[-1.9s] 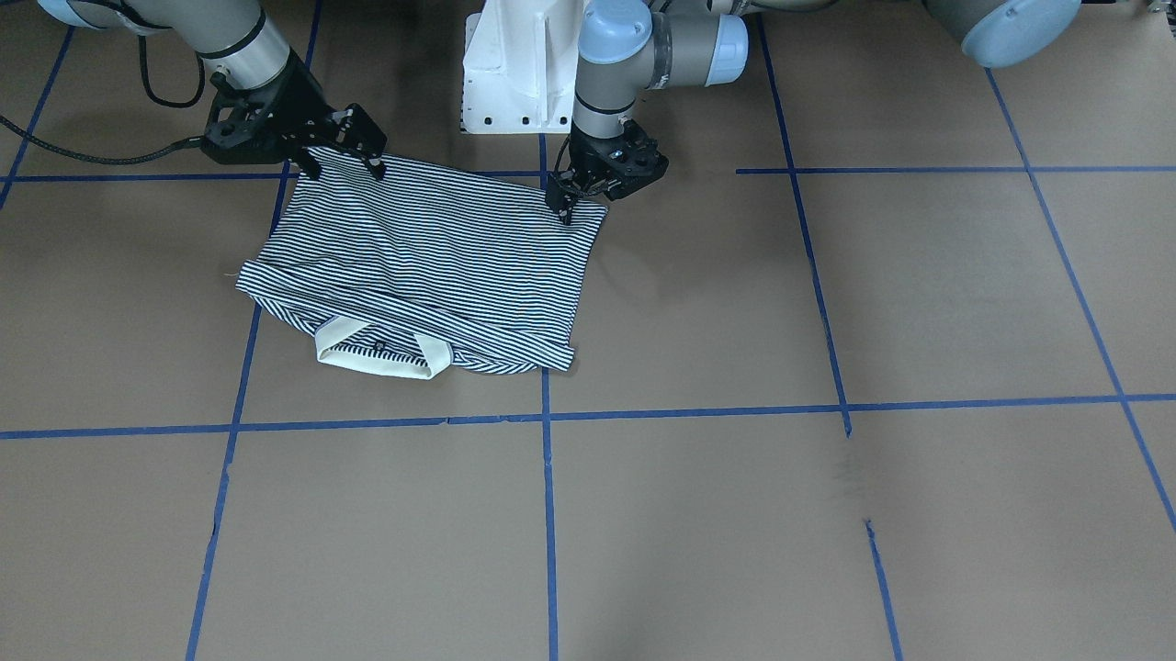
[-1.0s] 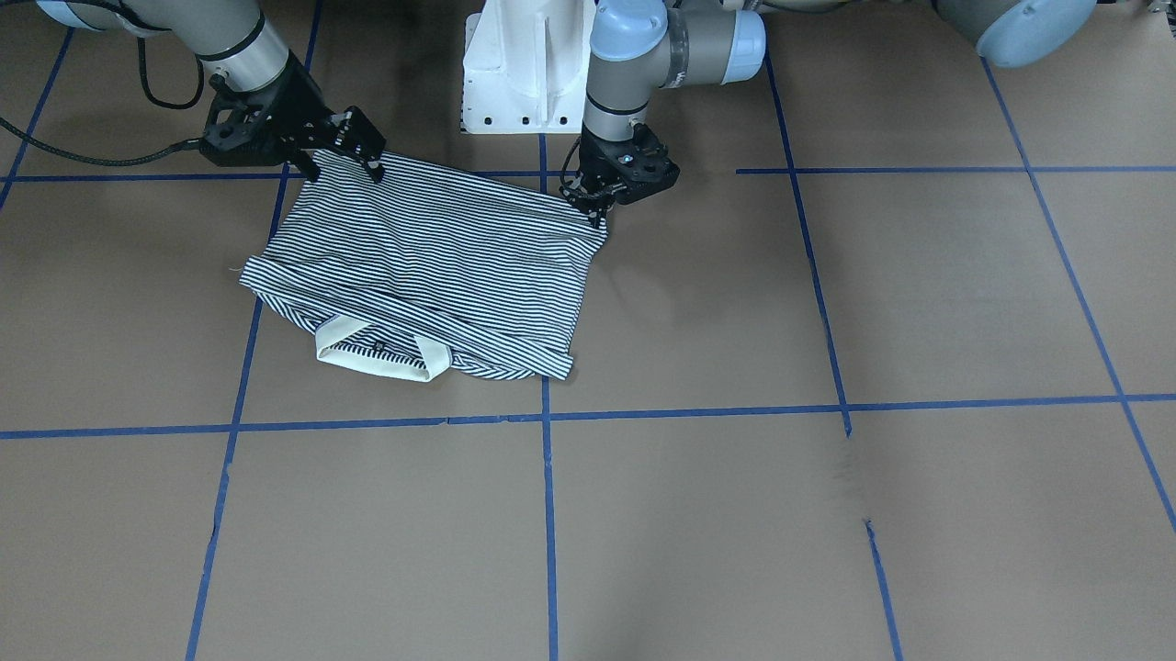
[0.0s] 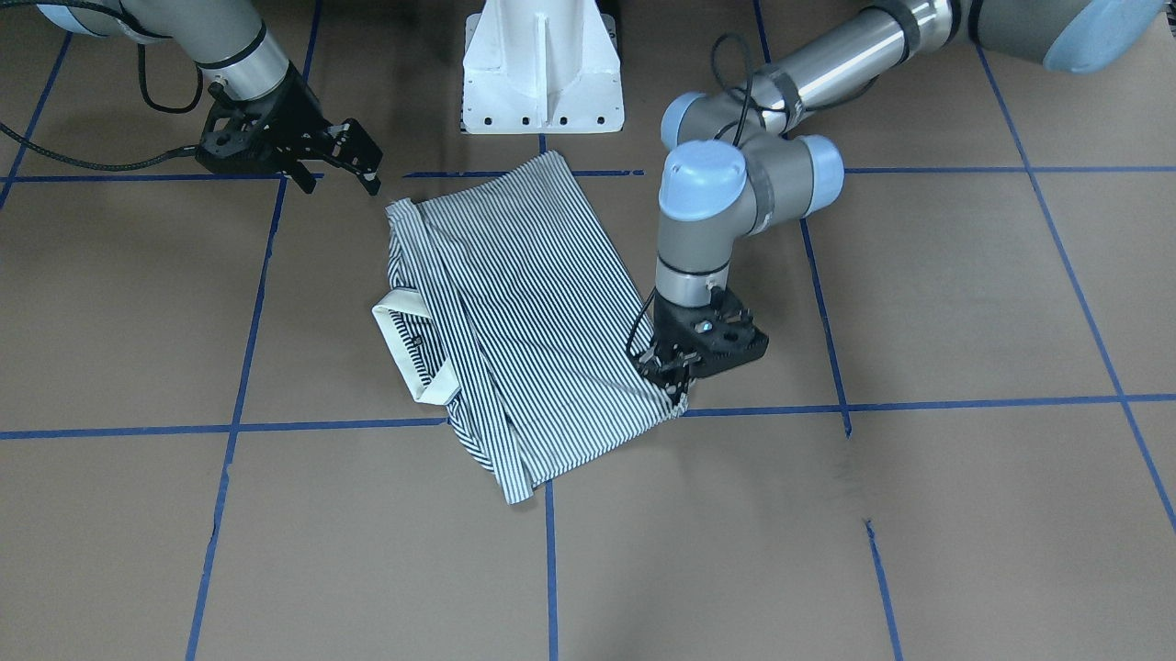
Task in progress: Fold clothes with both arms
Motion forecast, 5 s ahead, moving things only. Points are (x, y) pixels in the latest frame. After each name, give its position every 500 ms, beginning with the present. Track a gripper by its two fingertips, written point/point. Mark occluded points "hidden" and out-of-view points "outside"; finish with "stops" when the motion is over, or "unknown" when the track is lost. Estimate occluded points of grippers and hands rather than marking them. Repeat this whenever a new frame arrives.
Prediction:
striped shirt with white collar: (524, 325) (534, 346) (544, 368) (549, 378) stops
robot's left gripper: (676, 400)/(675, 401) (650, 499)/(649, 499) (657, 526)/(638, 527) (700, 492)/(628, 494) (759, 393)/(690, 390) (773, 319)/(701, 318) (769, 294)/(699, 291) stops
robot's right gripper: (376, 194)/(316, 193) (377, 197)/(317, 196) (392, 210)/(331, 210) (412, 230)/(349, 231) (443, 241)/(377, 243) (488, 241)/(425, 240) (510, 245)/(450, 246) (496, 248)/(436, 248) (477, 250)/(416, 250) (431, 245)/(368, 245) (460, 248)/(394, 253)

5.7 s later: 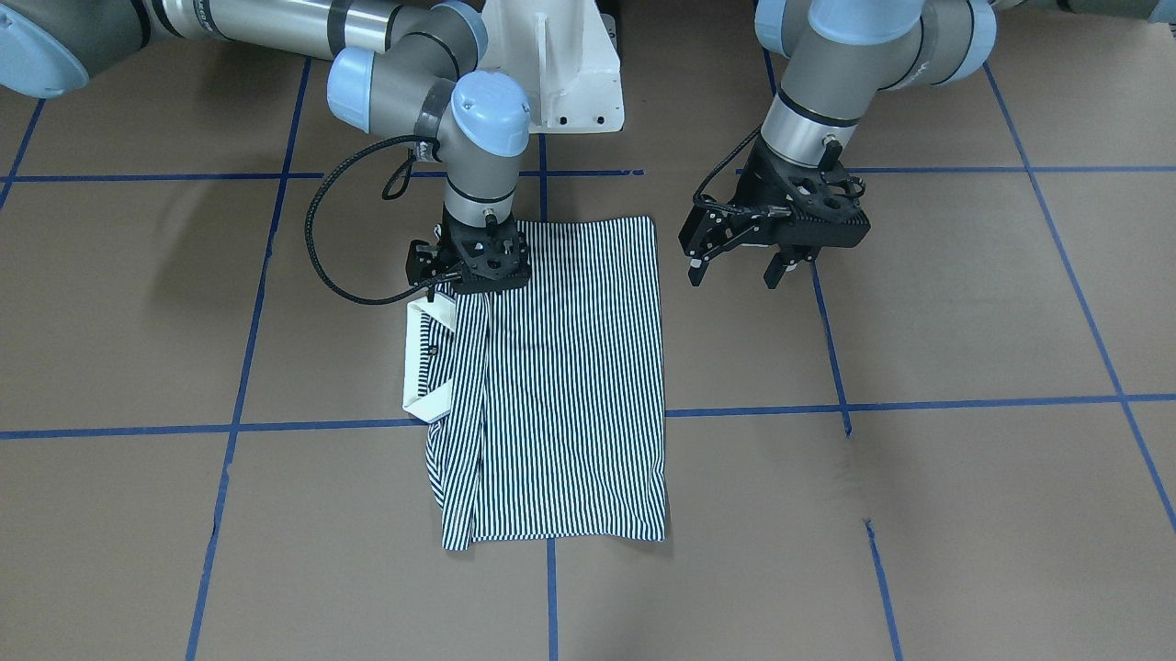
robot's left gripper: (765, 286)/(695, 283) (765, 286)/(695, 283) (764, 286)/(693, 282) (763, 286)/(693, 282) (760, 286)/(690, 283) (759, 284)/(690, 280) (761, 284)/(692, 281) (762, 286)/(693, 283) (760, 285)/(691, 282) (759, 284)/(691, 282) (703, 243)/(647, 257)
robot's right gripper: (497, 295)/(434, 302) (487, 297)/(426, 303) (481, 296)/(419, 301) (472, 299)/(409, 304) (411, 294)/(345, 300) (422, 303)/(353, 312) (494, 384)/(427, 397) (482, 401)/(416, 416) (399, 416)/(328, 435) (352, 413)/(275, 437) (399, 346)/(324, 363)

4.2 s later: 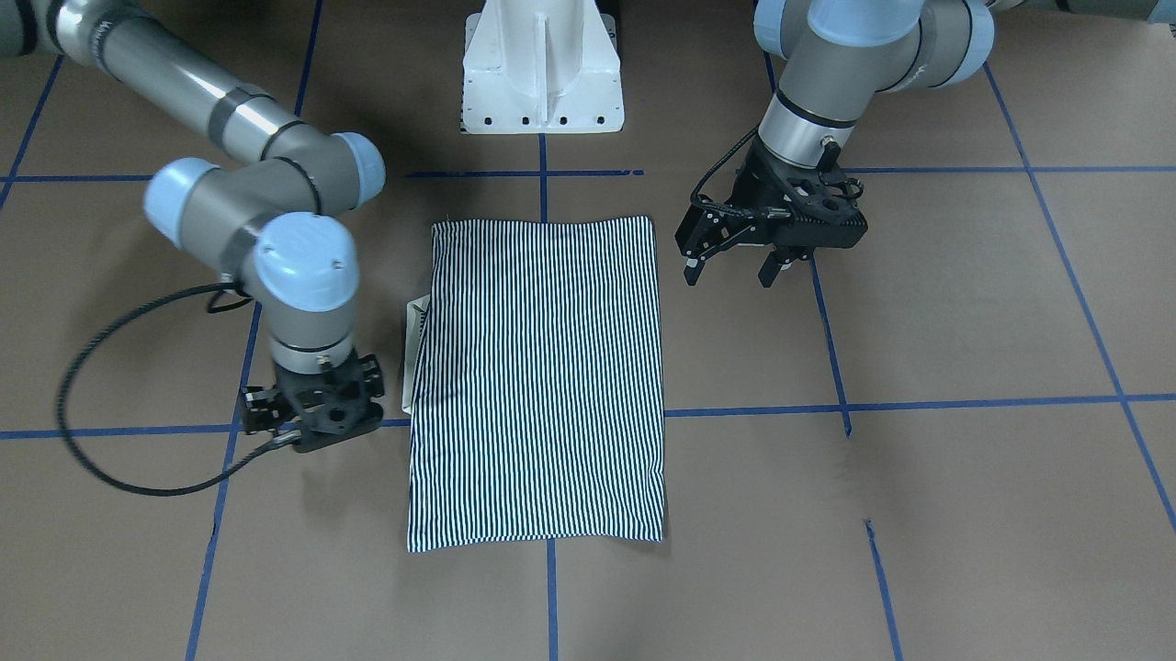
robot's left gripper: (760, 285)/(691, 282) (752, 278)/(687, 280) (685, 229)/(633, 247) (660, 234)/(615, 260) (662, 236)/(618, 263) (662, 233)/(618, 260) (661, 227)/(618, 253) (658, 226)/(619, 249) (639, 236)/(632, 240) (636, 226)/(634, 227) (637, 206)/(635, 206)
robot's right gripper: (357, 420)/(283, 442) (368, 396)/(291, 419) (412, 326)/(338, 341) (430, 305)/(358, 317) (431, 304)/(359, 316) (432, 304)/(360, 316) (432, 303)/(360, 315) (431, 303)/(359, 315) (432, 303)/(360, 315) (437, 299)/(365, 310) (482, 259)/(417, 254)

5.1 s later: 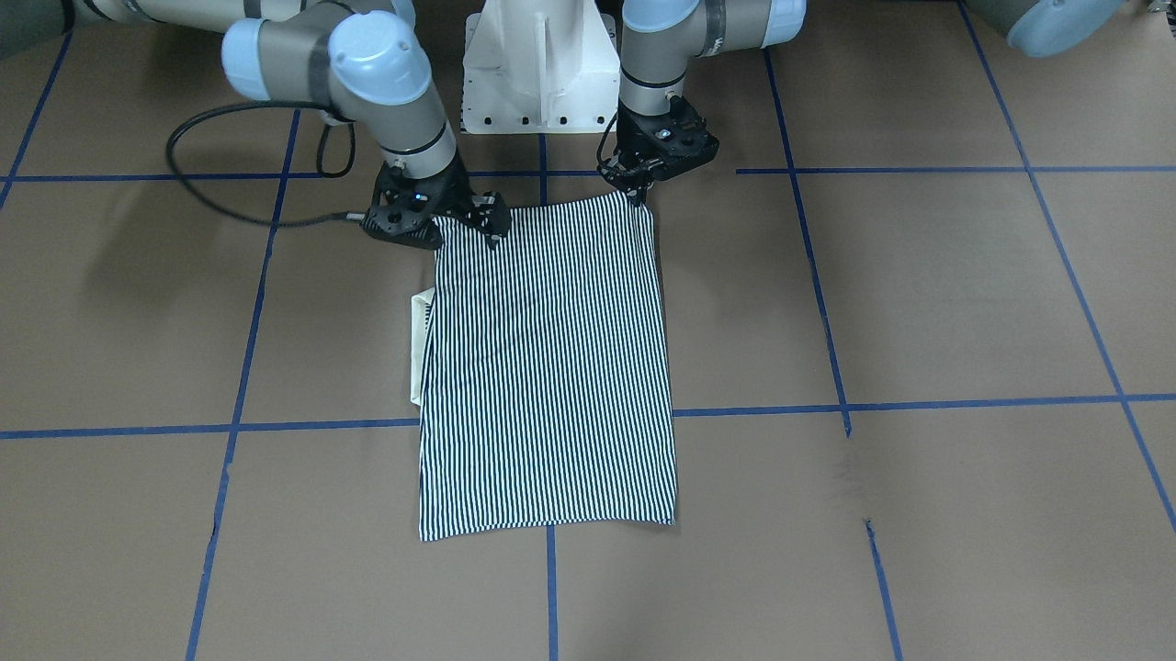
striped shirt with white collar: (546, 367) (546, 367) (546, 367) (546, 366) (546, 364) (546, 363) (546, 361) (546, 359) (547, 349) (552, 339) (557, 328)
robot's left gripper: (636, 204)/(635, 205) (635, 204)/(634, 204) (634, 203)/(633, 203) (633, 201)/(632, 202) (633, 201)/(632, 201) (632, 200)/(631, 201) (630, 200)/(629, 200) (626, 197)/(625, 198) (619, 183)/(618, 184) (609, 143)/(608, 144) (619, 147)/(617, 147)
robot's right gripper: (495, 249)/(434, 237) (514, 243)/(467, 216) (504, 250)/(460, 220) (494, 251)/(452, 220) (493, 251)/(453, 221) (489, 248)/(463, 229) (484, 243)/(471, 233) (483, 240)/(477, 236) (488, 226)/(484, 223) (499, 184)/(496, 181) (500, 188)/(497, 186)

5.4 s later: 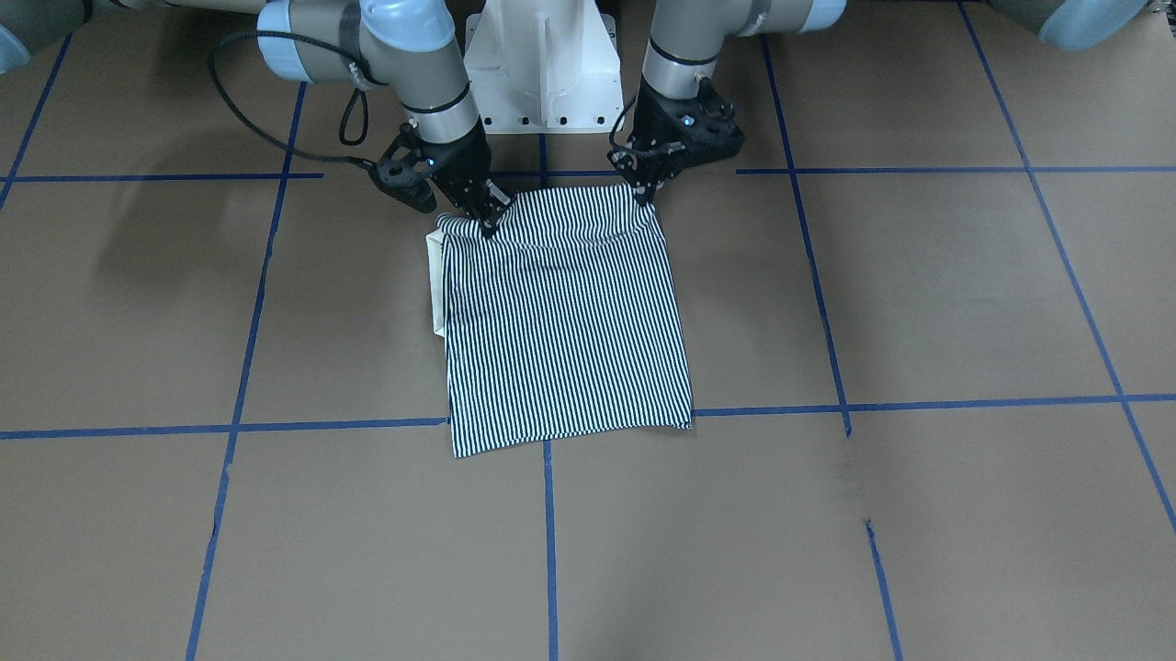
striped shirt with white collar: (560, 319) (559, 336) (558, 352) (557, 368) stops
robot's left gripper: (641, 204)/(640, 204) (645, 244)/(643, 244) (689, 342)/(682, 344) (736, 400)/(691, 415) (771, 390)/(712, 406) (927, 372)/(860, 381) outside/(1116, 342) outside outside outside outside
robot's right gripper: (493, 237)/(489, 236) (507, 277)/(504, 275) (503, 392)/(499, 389) (498, 474)/(455, 448) (508, 466)/(442, 446) (436, 452)/(353, 450) (100, 416)/outside outside outside outside outside

